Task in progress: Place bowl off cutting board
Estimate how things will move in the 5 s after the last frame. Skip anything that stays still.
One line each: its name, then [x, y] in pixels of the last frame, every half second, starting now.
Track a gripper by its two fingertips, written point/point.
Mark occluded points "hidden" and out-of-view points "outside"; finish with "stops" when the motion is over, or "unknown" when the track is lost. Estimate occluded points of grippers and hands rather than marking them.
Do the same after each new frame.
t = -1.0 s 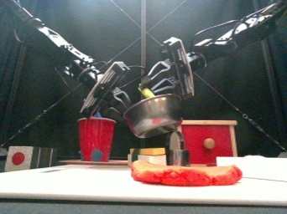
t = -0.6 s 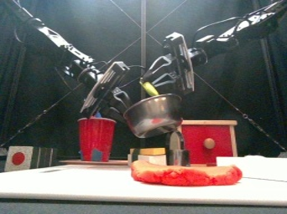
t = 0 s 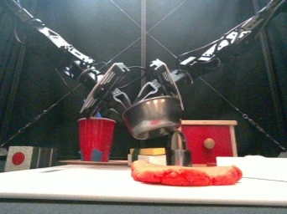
metal bowl: [152, 117] [153, 116] [152, 116] [152, 115] [152, 114] [152, 114] [146, 117] [123, 120] [84, 120] [53, 108] [45, 113]
spoon with green handle: hidden [150, 107] [172, 78] [222, 97] [272, 117] [281, 147] hidden hidden hidden hidden hidden
left gripper: [132, 118]/[127, 124] [132, 117]/[127, 123] [132, 116]/[126, 123] [132, 115]/[126, 122] [132, 114]/[125, 120] [132, 113]/[125, 120] [125, 115]/[119, 122] [105, 115]/[99, 121] [70, 109]/[65, 114] [36, 97]/[31, 103] [30, 107]/[24, 112]
right gripper: [132, 107]/[138, 113] [134, 96]/[141, 102] [155, 66]/[162, 73] [206, 90]/[213, 93] [257, 114]/[265, 113] [270, 142]/[278, 143] [255, 138]/[269, 148] [231, 119]/[241, 132] [216, 109]/[225, 124] [216, 114]/[225, 129] [215, 118]/[224, 132]

